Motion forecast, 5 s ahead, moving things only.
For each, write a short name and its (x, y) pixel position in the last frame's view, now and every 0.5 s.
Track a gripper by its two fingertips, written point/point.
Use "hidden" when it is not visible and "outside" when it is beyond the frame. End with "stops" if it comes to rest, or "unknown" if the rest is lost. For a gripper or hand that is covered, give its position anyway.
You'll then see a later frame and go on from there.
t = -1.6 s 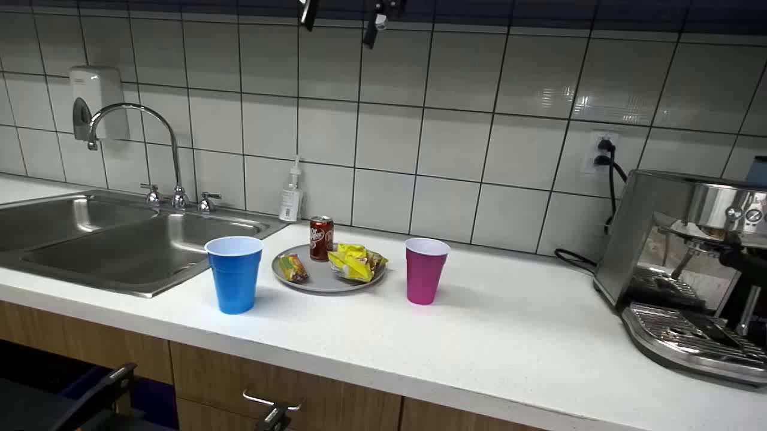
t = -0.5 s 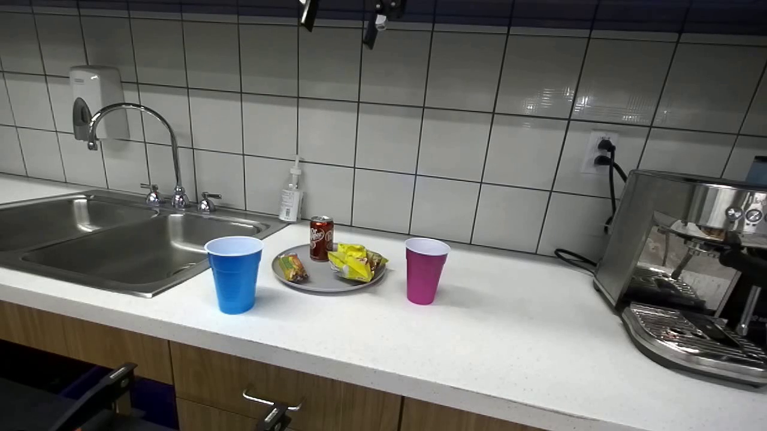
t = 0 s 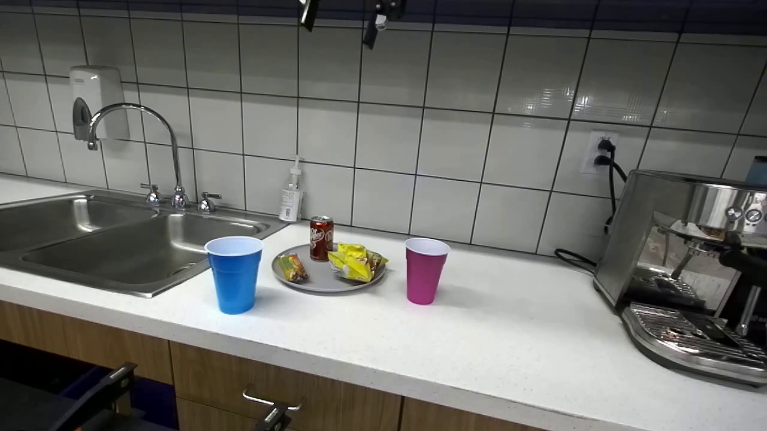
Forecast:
gripper: (368, 48)/(310, 31) (359, 55)/(301, 37) (346, 76)/(287, 57) (346, 109)/(287, 93) (351, 146)/(294, 133) (361, 179)/(309, 168) (369, 203)/(320, 193) (369, 206)/(320, 197) (369, 206)/(320, 197) (369, 210)/(321, 202) (373, 223)/(328, 216)

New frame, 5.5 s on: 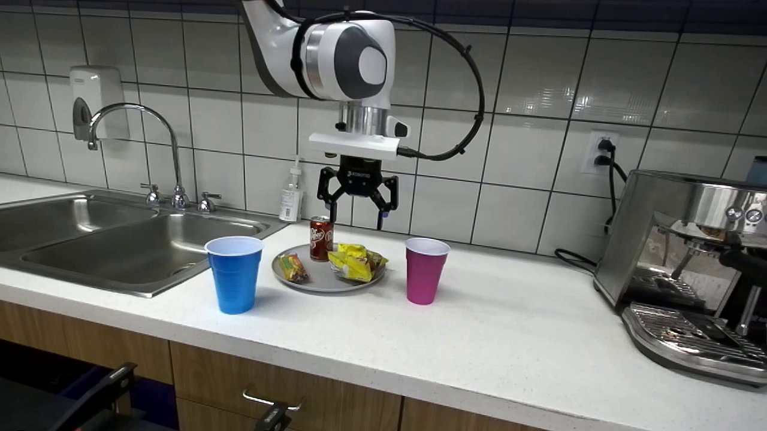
yellow chip bag: (357, 262) (357, 262) (357, 262) (357, 262) (357, 262) (357, 262) (358, 262) (360, 260) (363, 253) (372, 247) (391, 241)
gripper: (378, 229)/(335, 224) (382, 237)/(341, 232) (382, 242)/(342, 238) (381, 250)/(343, 246) (382, 255)/(344, 251) (383, 257)/(346, 252) (377, 260)/(352, 256) (366, 257)/(363, 257) (365, 256)/(365, 256) (375, 239)/(374, 239) (395, 229)/(395, 229)

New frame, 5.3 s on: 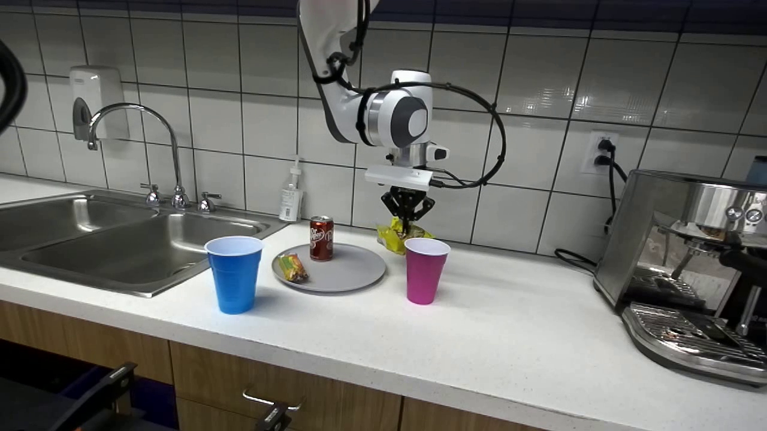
yellow chip bag: (404, 237) (409, 244) (413, 251) (417, 256) stops
gripper: (407, 233)/(406, 233) (419, 245)/(413, 243) (425, 239)/(401, 234) (415, 224)/(383, 217) (386, 211)/(352, 205) (364, 207)/(328, 202) (346, 209)/(309, 205) (336, 212)/(299, 208) (334, 222)/(298, 219) (338, 226)/(302, 224) (338, 231)/(308, 230)

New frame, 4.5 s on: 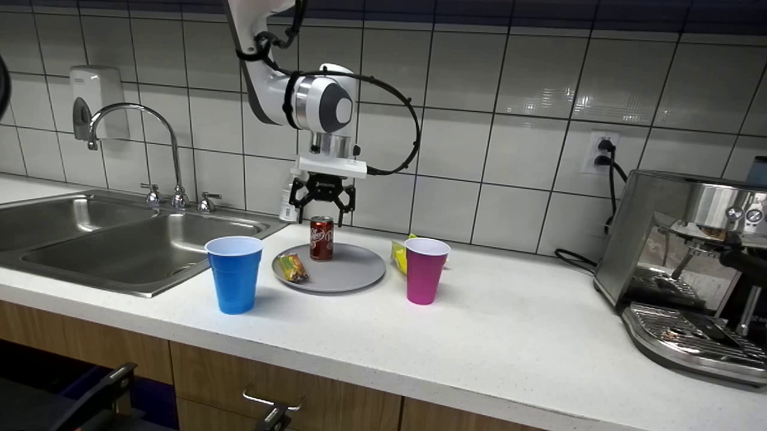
red soda can: (321, 238) (321, 238) (322, 238) (319, 233) (315, 227) (303, 221) (292, 221) (291, 224) stops
gripper: (338, 226)/(302, 224) (337, 231)/(308, 230) (335, 232)/(312, 231) (333, 232)/(310, 231) (327, 222)/(305, 222) (316, 213)/(294, 213) (305, 215)/(284, 215) (303, 217)/(282, 218) (304, 218)/(283, 218) (304, 222)/(282, 222) (313, 213)/(280, 213)

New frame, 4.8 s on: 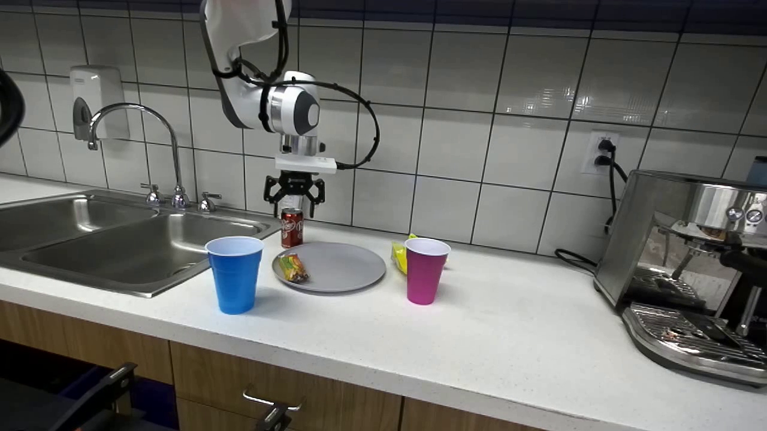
gripper: (310, 217)/(278, 217) (320, 208)/(287, 208) (328, 211)/(294, 211) (330, 213)/(294, 213) (329, 214)/(294, 214) (329, 214)/(294, 214) (320, 225)/(284, 224) (317, 232)/(280, 234) (319, 236)/(282, 240) (319, 244)/(281, 248) (314, 250)/(275, 254)

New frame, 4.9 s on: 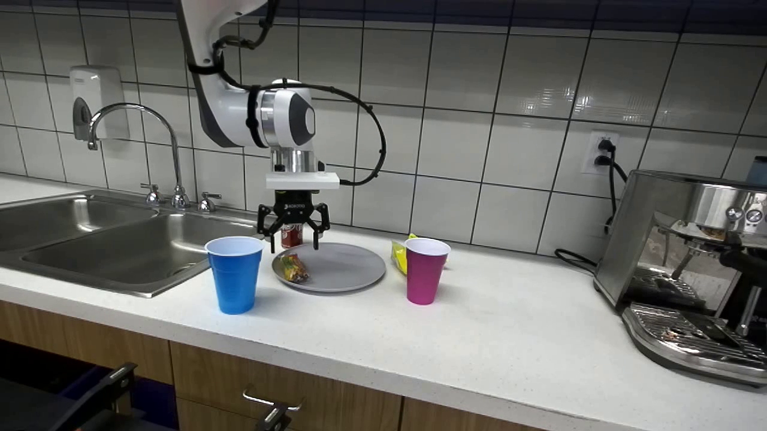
small orange snack packet: (292, 268) (292, 268) (293, 268) (294, 268) (294, 268) (295, 268) (296, 268) (297, 268) (299, 268) (286, 260) (271, 251)
gripper: (314, 249)/(275, 253) (314, 257)/(274, 261) (320, 261)/(281, 264) (320, 263)/(281, 266) (319, 260)/(281, 264) (319, 260)/(281, 264) (319, 260)/(280, 264) (309, 266)/(291, 267) (309, 265)/(291, 267) (308, 254)/(291, 256) (290, 247)/(272, 248)

